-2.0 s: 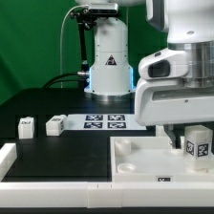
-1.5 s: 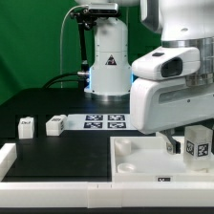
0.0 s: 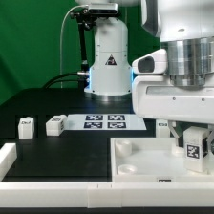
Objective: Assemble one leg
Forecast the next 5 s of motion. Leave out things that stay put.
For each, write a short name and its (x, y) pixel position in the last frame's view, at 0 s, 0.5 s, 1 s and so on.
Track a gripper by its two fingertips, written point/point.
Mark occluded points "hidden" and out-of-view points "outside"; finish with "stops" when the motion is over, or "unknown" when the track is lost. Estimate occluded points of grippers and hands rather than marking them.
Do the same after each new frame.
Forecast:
white table leg with tags: (196, 150) (198, 152) (199, 152) (199, 152) (199, 152) (199, 152) (198, 152) (198, 153) (199, 153) stops
gripper: (187, 147)/(205, 150) (189, 147)/(200, 152) (186, 144)/(208, 155) (184, 146)/outside (182, 150)/outside (180, 152)/outside (190, 150)/(208, 148) (189, 148)/(207, 150) (195, 147)/(205, 152) (190, 144)/(212, 155) (181, 147)/outside

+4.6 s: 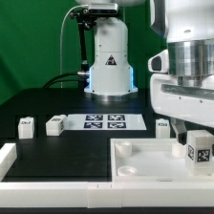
gripper: (188, 144)/outside (182, 148)/outside (181, 150)/outside (192, 149)/(211, 149) (191, 148)/(210, 150) (196, 147)/(209, 152) (193, 145)/(212, 154) (179, 147)/outside (179, 148)/outside (183, 149)/outside (190, 148)/(208, 148)

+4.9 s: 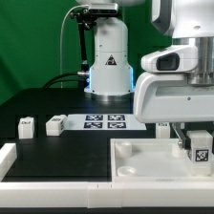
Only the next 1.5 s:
white table leg with tags: (200, 154) (193, 153) (173, 152) (172, 152)
white square tabletop: (163, 162) (157, 160) (144, 157) (141, 157)
gripper: (190, 148)/(208, 148) (184, 147)/(203, 150) (165, 143)/(180, 149) (157, 140)/(188, 152)

